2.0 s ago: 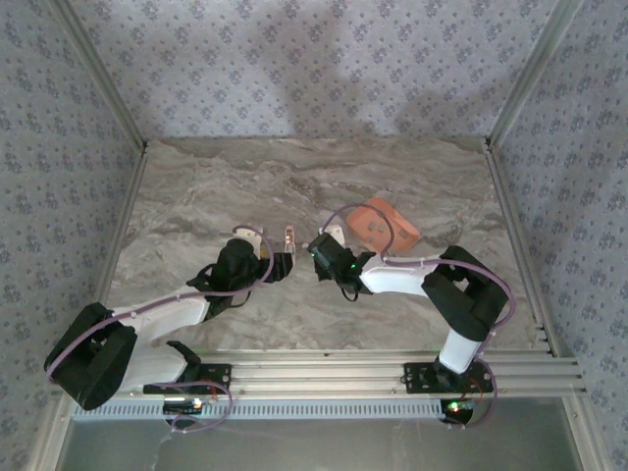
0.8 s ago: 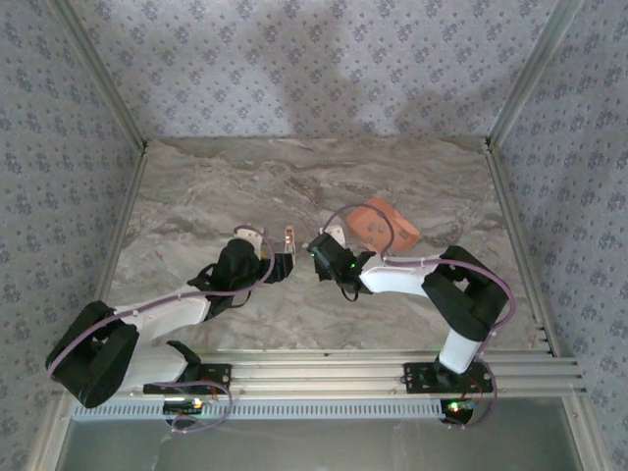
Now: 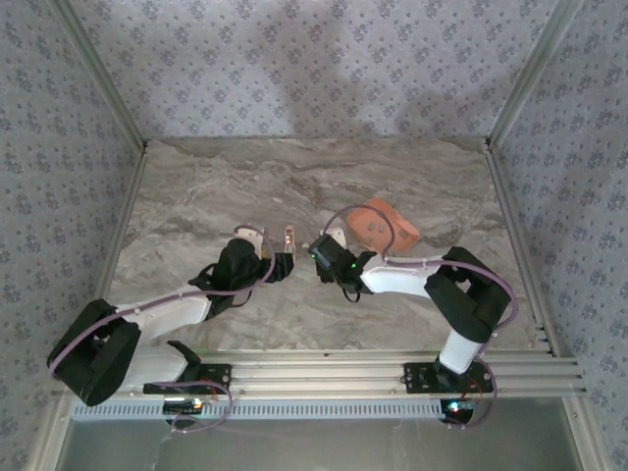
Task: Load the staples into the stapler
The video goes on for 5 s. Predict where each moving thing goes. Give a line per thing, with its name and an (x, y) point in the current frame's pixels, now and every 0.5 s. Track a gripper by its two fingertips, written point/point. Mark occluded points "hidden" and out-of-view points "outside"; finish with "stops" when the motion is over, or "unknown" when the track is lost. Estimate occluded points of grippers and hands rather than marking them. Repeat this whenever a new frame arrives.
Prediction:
robot's left gripper: (266, 254)/(290, 256) (268, 255)/(291, 257) (270, 256)/(293, 258) (271, 256)/(294, 258) (271, 256)/(294, 258) (273, 255)/(295, 256) (276, 245)/(298, 246) (279, 229)/(301, 227) (272, 226)/(295, 221) stops
robot's right gripper: (326, 263)/(334, 262) (328, 251)/(337, 251) (331, 256)/(339, 256) (331, 258)/(338, 258) (331, 263)/(336, 263) (332, 259)/(339, 259) (357, 232)/(367, 232) (376, 219)/(385, 221) (369, 220)/(377, 222) (368, 225)/(376, 226) (371, 226)/(375, 227)

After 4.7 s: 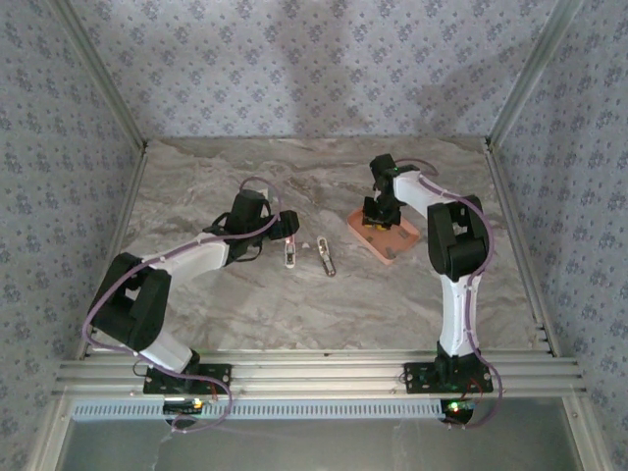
small metal staple strip: (372, 227) (372, 227) hidden hidden hidden hidden hidden hidden (362, 296) (362, 295) hidden
robot's left gripper: (271, 225)/(294, 220) (272, 224)/(294, 219) (276, 222)/(298, 217) (281, 233)/(302, 230) (283, 237)/(304, 234) (282, 238)/(303, 236) (282, 238)/(303, 236) (281, 238)/(302, 236) (280, 238)/(302, 236) (278, 238)/(300, 236) (276, 241)/(298, 240)
robot's right gripper: (368, 226)/(376, 228) (371, 226)/(375, 227) (373, 208)/(378, 209) (360, 270)/(365, 269) (359, 291)/(364, 290) (358, 297)/(366, 296) (357, 289)/(366, 287) (358, 293)/(366, 291) (358, 294)/(365, 293) (359, 289)/(363, 289) (355, 278)/(360, 278)

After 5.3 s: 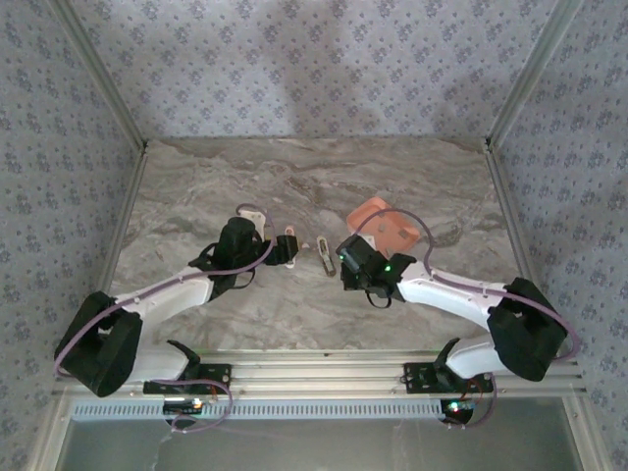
robot's left gripper: (273, 241)/(295, 241) (265, 241)/(288, 240) (257, 239)/(281, 236) (238, 245)/(263, 239) (229, 253)/(254, 247) (224, 253)/(252, 249) (219, 255)/(248, 251) stops
robot's right gripper: (349, 273)/(354, 273) (344, 270)/(348, 270) (334, 266)/(339, 265) (319, 261)/(324, 260) (297, 253)/(302, 253) (287, 249)/(292, 249) stops

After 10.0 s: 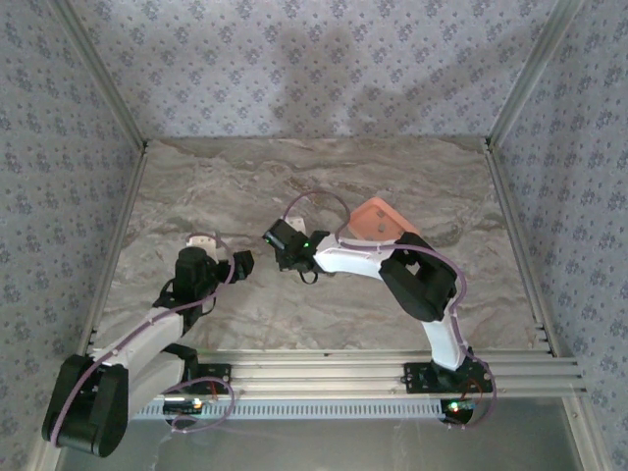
robot's left gripper: (218, 256)/(247, 252) (218, 256)/(247, 253) (219, 258)/(248, 255) (222, 259)/(250, 255) (223, 258)/(251, 255) (222, 257)/(251, 254) (221, 257)/(250, 253) (221, 257)/(250, 253) (236, 260)/(259, 259) (265, 256)/(283, 257) (281, 258)/(295, 258)
robot's right gripper: (290, 255)/(294, 254) (289, 252)/(293, 252) (291, 248)/(295, 247) (291, 249)/(295, 249) (291, 252)/(295, 251) (292, 254)/(296, 254) (289, 252)/(292, 251) (289, 255)/(293, 254) (296, 248)/(300, 248) (319, 253)/(323, 253) (327, 251)/(331, 251)

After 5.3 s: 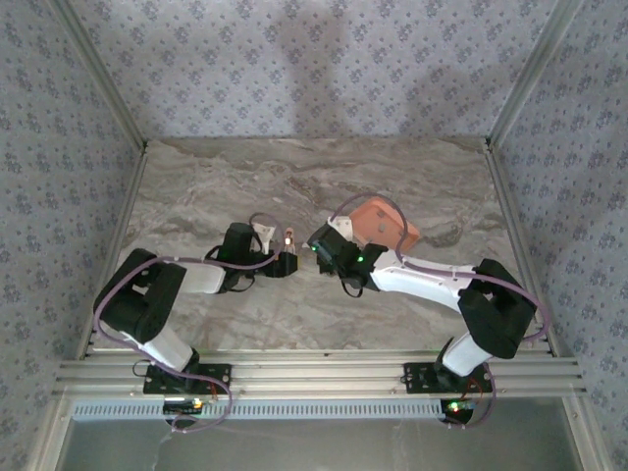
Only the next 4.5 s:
robot's left gripper: (286, 261)/(299, 262) (291, 260)/(303, 261) (273, 257)/(289, 258) (238, 260)/(259, 258) (233, 264)/(255, 262) stops
robot's right gripper: (330, 252)/(333, 252) (329, 251)/(333, 251) (313, 247)/(317, 247) (295, 246)/(299, 245) (292, 251)/(295, 251) stops

